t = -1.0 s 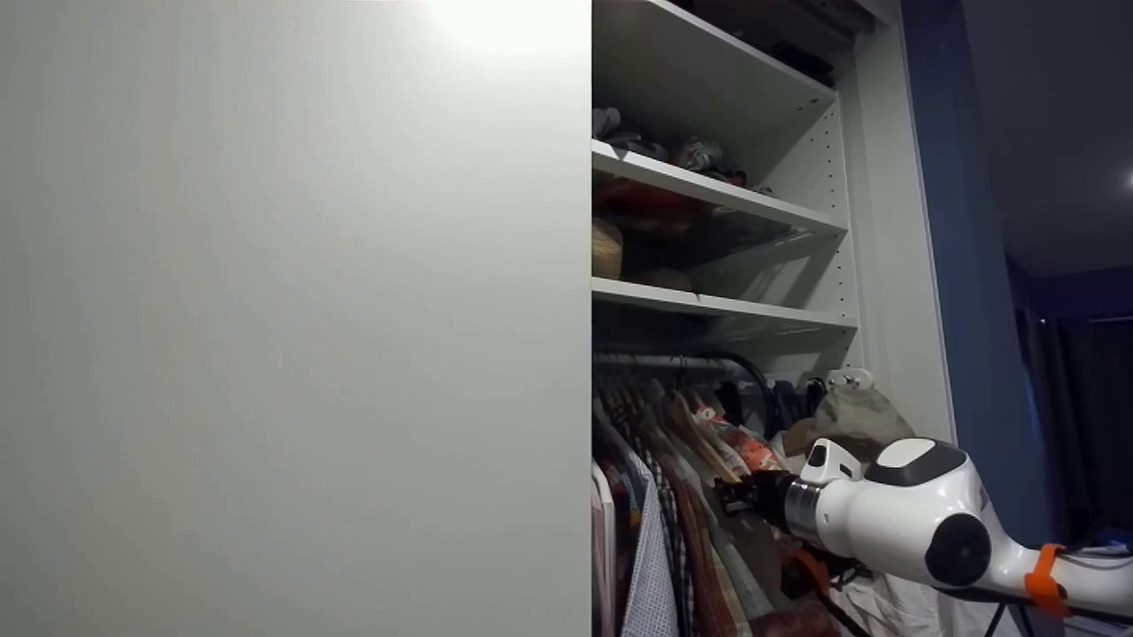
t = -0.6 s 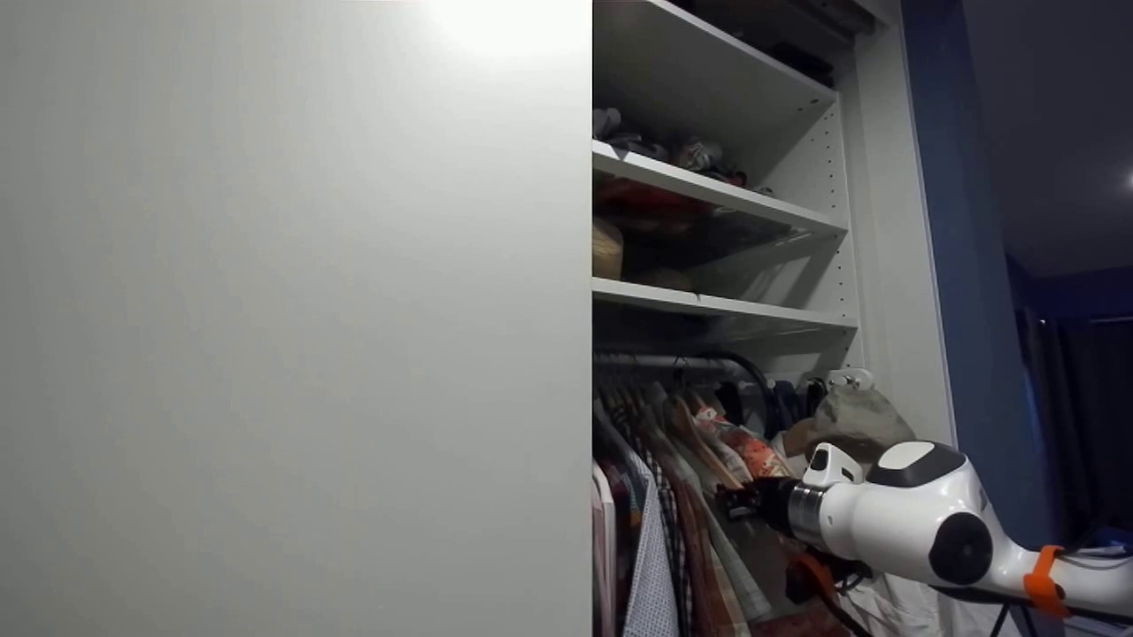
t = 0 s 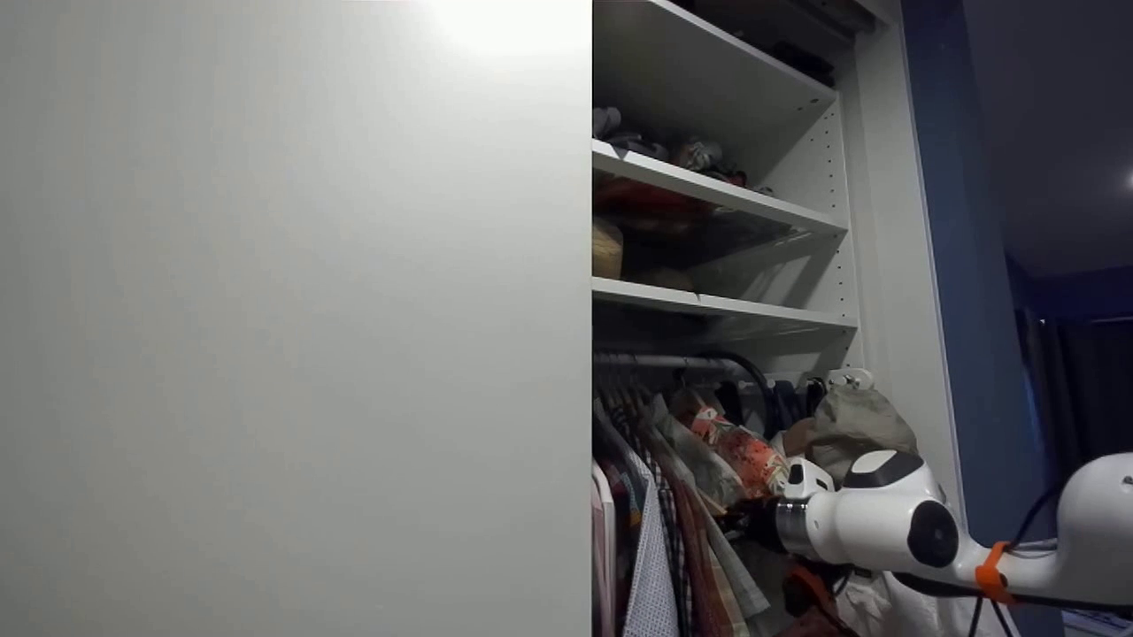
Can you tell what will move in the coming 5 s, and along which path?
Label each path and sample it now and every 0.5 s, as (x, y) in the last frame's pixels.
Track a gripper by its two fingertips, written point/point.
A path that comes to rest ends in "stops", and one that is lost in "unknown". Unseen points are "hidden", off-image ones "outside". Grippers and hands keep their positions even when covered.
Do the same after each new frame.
grey-green shirt on hanger: (713, 515) (707, 506) (703, 501) (698, 496) (695, 496) (693, 497) (694, 501) stops
red-brown plaid shirt: (699, 540) (693, 534) (687, 531) (677, 529) (671, 529) (667, 529) (672, 530) (680, 532) stops
orange floral shirt: (759, 513) (755, 518) (751, 520) (745, 520) (742, 520) stops
gripper: (709, 516)/(704, 519) (679, 468)/(673, 471) (671, 462)/(665, 465) (659, 461)/(653, 464) (663, 464)/(657, 467) (661, 457)/(654, 459) (664, 448)/(658, 452) (669, 441)/(664, 444) (665, 457)/(660, 459) (661, 447)/(656, 447) (658, 452)/(653, 451)

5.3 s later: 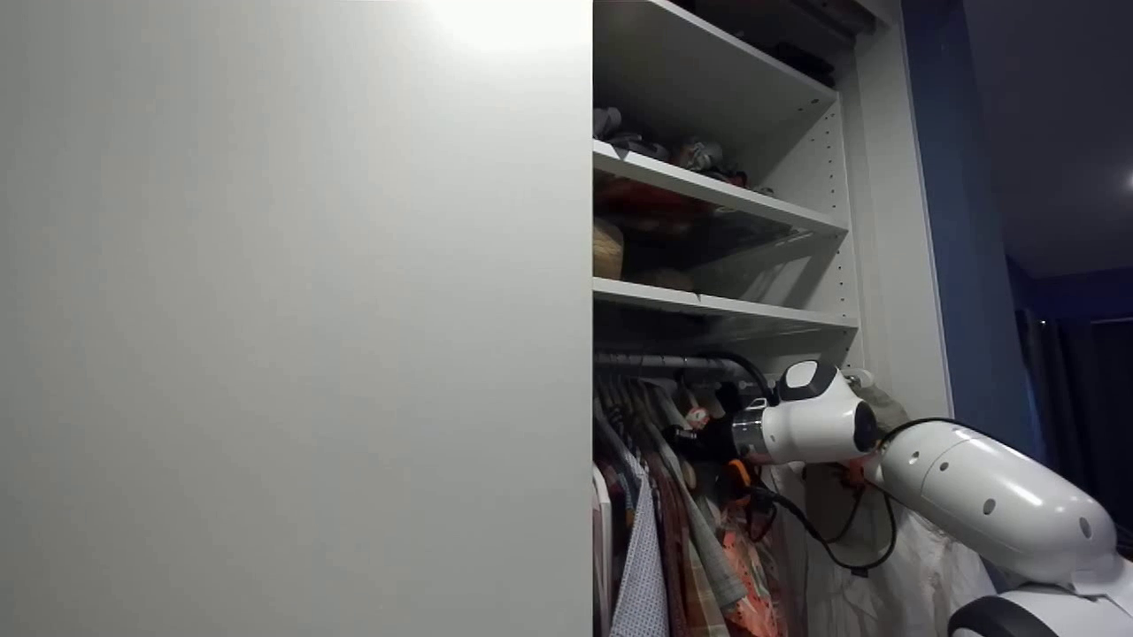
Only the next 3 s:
gripper: (657, 449)/(652, 446) (659, 441)/(656, 439) (667, 436)/(646, 431) (678, 434)/(640, 438) (689, 452)/(650, 467) (744, 517)/(703, 540) outside

